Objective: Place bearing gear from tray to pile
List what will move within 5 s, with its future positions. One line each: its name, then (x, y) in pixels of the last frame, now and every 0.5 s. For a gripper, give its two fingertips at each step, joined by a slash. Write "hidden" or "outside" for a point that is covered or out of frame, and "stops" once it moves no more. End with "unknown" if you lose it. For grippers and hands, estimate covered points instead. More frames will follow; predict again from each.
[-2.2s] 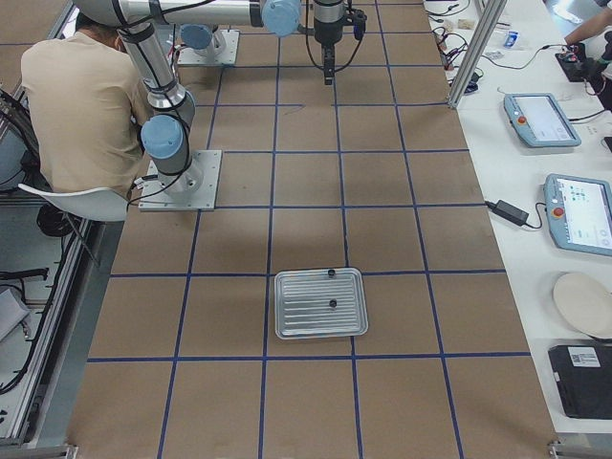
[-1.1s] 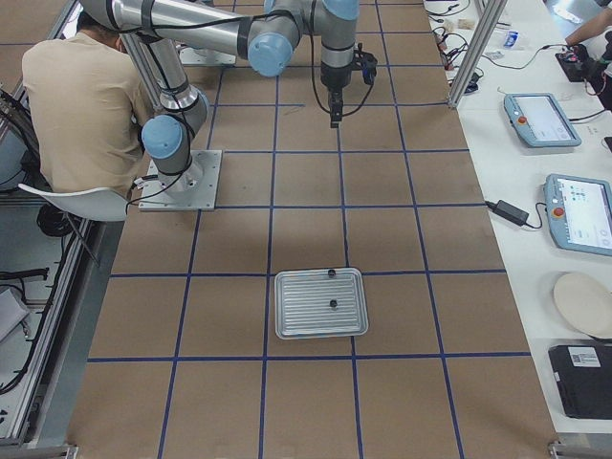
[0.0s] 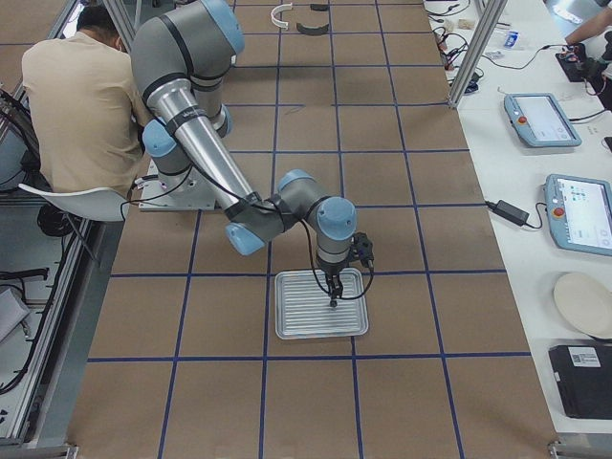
small black bearing gear: (333, 303) (338, 314) (342, 320) (343, 319) (343, 317) (344, 315) (346, 296) (353, 224) (360, 153) (349, 109) (326, 92)
robot's right gripper: (326, 266)/(332, 293) (328, 289)/(336, 315) (333, 293)/(341, 319) (333, 295)/(339, 317) (331, 295)/(337, 315) (334, 301)/(337, 310) (344, 293)/(346, 301) (369, 227)/(371, 234) (374, 148)/(375, 154) (343, 96)/(343, 100) (324, 86)/(324, 92)

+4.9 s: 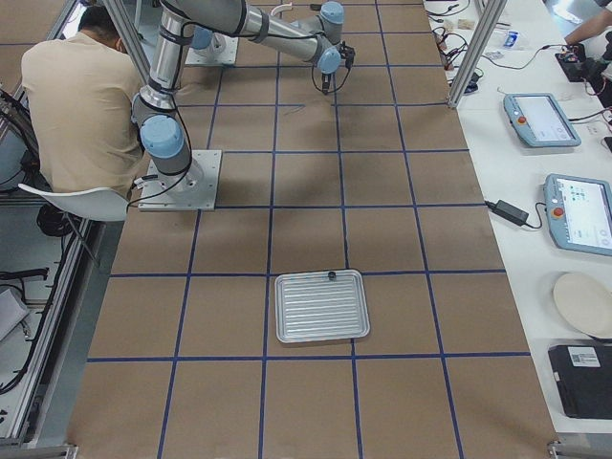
small black bearing gear: (326, 92) (326, 92) hidden hidden hidden (326, 92) (328, 86) (338, 64) (346, 42) (342, 11) hidden
robot's left gripper: outside outside/(319, 4) (326, 16)/(326, 29) (329, 50)/(327, 63) (329, 70)/(326, 83) (327, 82)/(325, 93) (326, 88)/(325, 92) (332, 78)/(332, 82) (346, 36)/(345, 39) (341, 7)/(341, 10) outside/(329, 0)
robot's right gripper: (325, 87)/(325, 92) (338, 85)/(339, 100) (357, 111)/(365, 128) (357, 165)/(374, 184) (339, 222)/(364, 238) (326, 263)/(354, 273) (322, 273)/(351, 277) (322, 277)/(351, 277) (320, 279)/(348, 277) (323, 278)/(346, 277) (329, 279)/(339, 278)

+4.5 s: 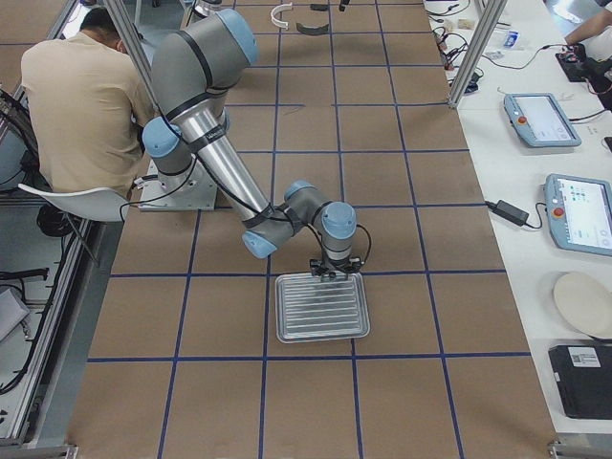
small black bearing gear: (332, 275) (337, 267) (342, 259) (351, 240) (365, 193) (348, 145) (331, 98) (320, 96) (309, 95) (300, 94) (300, 94)
robot's left gripper: (340, 6)/(340, 9) outside/(328, 0) (320, 3)/(320, 5) (315, 11)/(315, 14) (311, 15)/(311, 17) (310, 12)/(310, 17) outside/(316, 8) outside outside/(341, 7) (338, 17)/(339, 29) (329, 46)/(331, 59)
robot's right gripper: (323, 279)/(346, 277) (330, 279)/(339, 278) (332, 274)/(341, 275) (348, 243)/(356, 246) (364, 188)/(371, 192) (355, 131)/(359, 136) (328, 94)/(330, 99) (314, 79)/(315, 84) (328, 72)/(331, 88) (351, 88)/(357, 107) (346, 73)/(351, 93)

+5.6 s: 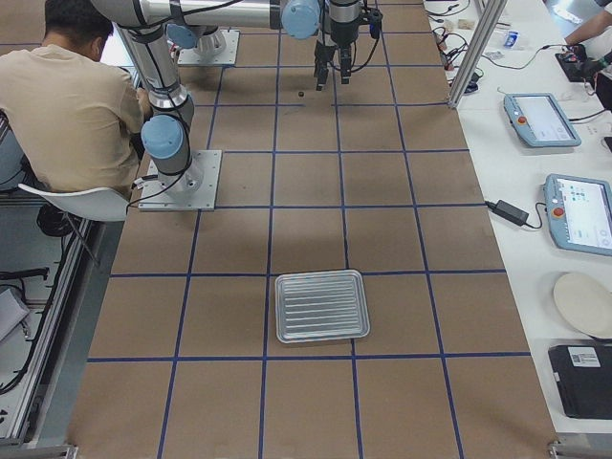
robot's left gripper: (315, 74)/(318, 87) (306, 81)/(307, 93) (303, 84)/(304, 94) (300, 86)/(301, 94) (300, 89)/(301, 92) (316, 77)/(317, 80) (338, 34)/(338, 37) outside/(331, 3) outside (314, 2)/(314, 5) (311, 8)/(310, 10)

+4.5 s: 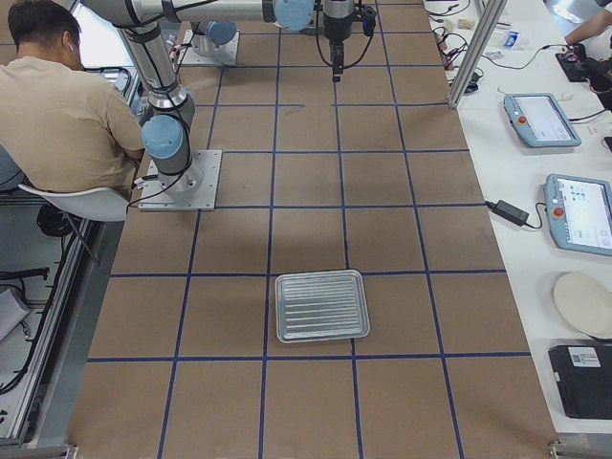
robot's left gripper: (314, 3)/(314, 5) (311, 8)/(310, 10) (310, 11)/(309, 13) (310, 11)/(309, 14) (310, 11)/(309, 14) (313, 5)/(312, 10) outside outside outside outside outside

